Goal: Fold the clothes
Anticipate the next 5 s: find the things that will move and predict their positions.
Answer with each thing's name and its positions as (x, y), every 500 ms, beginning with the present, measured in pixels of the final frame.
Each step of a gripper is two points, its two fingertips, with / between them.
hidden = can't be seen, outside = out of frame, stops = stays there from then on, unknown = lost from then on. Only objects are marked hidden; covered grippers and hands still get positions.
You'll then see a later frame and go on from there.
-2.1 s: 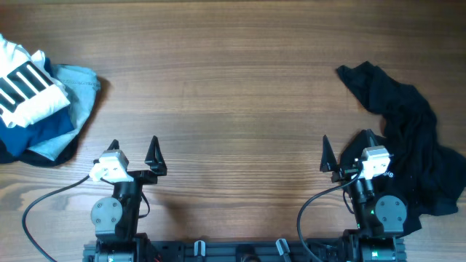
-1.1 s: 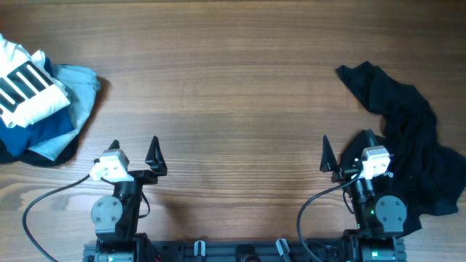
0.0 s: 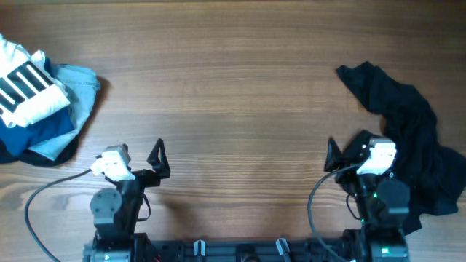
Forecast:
black polo shirt: (405, 153) (405, 153) (405, 153) (368, 142) (321, 129) (303, 124) (296, 121) (268, 110) (222, 95) (189, 84) (181, 82)
robot's left gripper: (127, 145)/(160, 141) (131, 143)/(163, 131) (136, 145)/(167, 134) (134, 132)/(165, 121) (138, 130)/(169, 121) (222, 142)/(246, 134) (205, 111)/(205, 111) (183, 139)/(205, 119) (216, 110)/(216, 110) (147, 125)/(176, 108) (166, 142)/(168, 141)
robot's right gripper: (332, 139)/(370, 140) (334, 138)/(369, 149) (350, 140)/(351, 140) (261, 83)/(261, 83) (281, 114)/(314, 115) (329, 121)/(363, 134) (329, 123)/(363, 135) (329, 121)/(363, 134) (329, 124)/(364, 137) (328, 124)/(362, 136) (280, 89)/(312, 88)

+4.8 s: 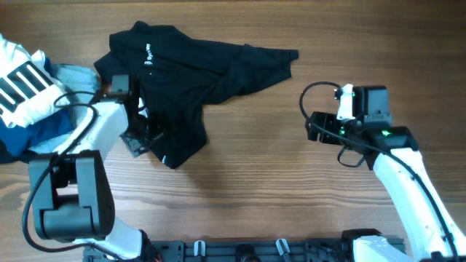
black polo shirt: (182, 82) (179, 84) (194, 91) (218, 100) (218, 100) (217, 95) (217, 93) (220, 100) (220, 101) (218, 91) (235, 113)
robot's left gripper: (151, 148)/(174, 132) (166, 156)/(166, 156) (166, 154)/(166, 154) (166, 154)/(166, 154) (166, 154)/(166, 154) (161, 147)/(161, 147) (156, 148)/(156, 148) (168, 176)/(185, 165) (186, 173)/(186, 173) (112, 86)/(112, 86) (106, 27)/(106, 27)
robot's right gripper: (307, 124)/(338, 128) (234, 51)/(265, 46) (299, 102)/(314, 101) (294, 107)/(320, 110) (302, 115)/(304, 116) (341, 102)/(342, 102) (350, 99)/(350, 99) (353, 100)/(353, 100) (353, 101)/(353, 101) (375, 72)/(375, 72) (375, 15)/(376, 15)

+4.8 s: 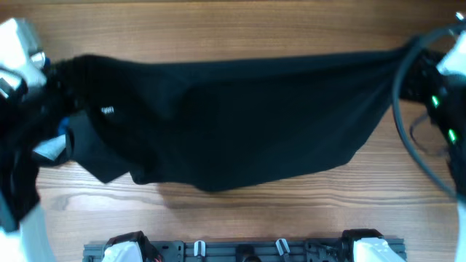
black polo shirt: (234, 118) (237, 104) (239, 90) (241, 91) (243, 86) stops
robot's left gripper: (89, 61)/(89, 61) outside (162, 118)/(162, 118) (160, 165)/(160, 165) (160, 105)/(160, 105) (157, 105)/(167, 99) (154, 122)/(175, 107) (168, 127)/(186, 118) (175, 127)/(175, 126) (155, 97)/(172, 86) (174, 109)/(180, 106)
robot's right gripper: (414, 47)/(415, 47) outside (353, 106)/(353, 106) (355, 144)/(356, 144) (346, 100)/(346, 100) (340, 89)/(352, 92) (334, 112)/(350, 117) (333, 127)/(344, 131) stops

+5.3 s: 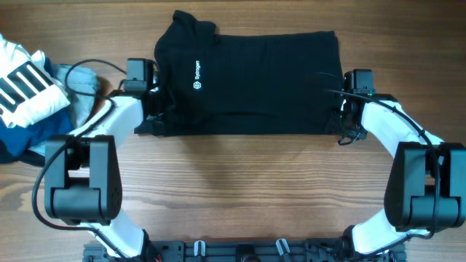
black polo shirt: (243, 83) (241, 83) (241, 83) (241, 81) (242, 81) (242, 82) (236, 92) (231, 97) (233, 100) (231, 105) (232, 106)
robot's left gripper: (163, 105)/(173, 101) (142, 108)/(168, 92) (190, 122)/(215, 125) (206, 90)/(207, 90) (163, 110)/(188, 107) (171, 121)/(178, 119) (144, 141)/(144, 141) (139, 142)/(139, 142) (140, 150)/(140, 150) (121, 143)/(148, 132) (136, 36)/(167, 31)
robot's right gripper: (333, 128)/(345, 131) (333, 130)/(345, 133) (333, 130)/(345, 133) (333, 130)/(345, 133) (333, 130)/(345, 133) (333, 129)/(345, 133) (336, 134)/(347, 137) (341, 99)/(354, 102) (332, 145)/(343, 148) (333, 128)/(360, 136) (326, 107)/(357, 115)

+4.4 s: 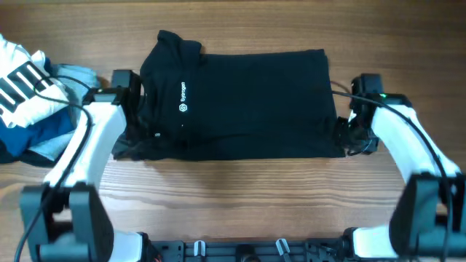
black polo shirt: (231, 105) (231, 105) (232, 106) (233, 107) (234, 108) (233, 110) (231, 118) (231, 129) stops
robot's left gripper: (131, 151)/(140, 147) (131, 48)/(165, 42) (154, 44)/(172, 42) (170, 55)/(170, 55) (171, 62)/(171, 62) (170, 59)/(170, 59) (149, 77)/(149, 77) (138, 109)/(138, 109) (155, 121)/(155, 121) (147, 122)/(160, 118) (156, 122)/(172, 117)
robot's right gripper: (337, 143)/(354, 148) (326, 107)/(357, 115) (327, 105)/(357, 113) (325, 103)/(349, 108) (309, 48)/(328, 52) (320, 56)/(320, 57) (346, 73)/(349, 74) (340, 95)/(344, 96) (342, 109)/(347, 110) (335, 113)/(342, 113) (333, 111)/(340, 111)

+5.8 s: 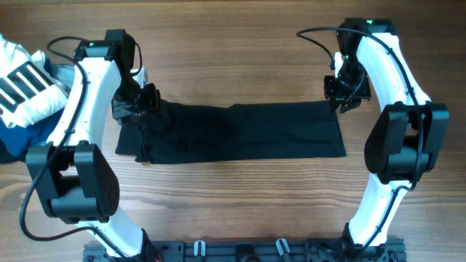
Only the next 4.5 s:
robot's left gripper: (141, 123)/(162, 118) (148, 124)/(163, 120) (144, 111)/(164, 106) (159, 117)/(161, 117) (144, 119)/(160, 116) (158, 120)/(160, 120) (155, 128)/(155, 128) (175, 128)/(175, 128) (129, 137)/(152, 131) (158, 136)/(163, 134)

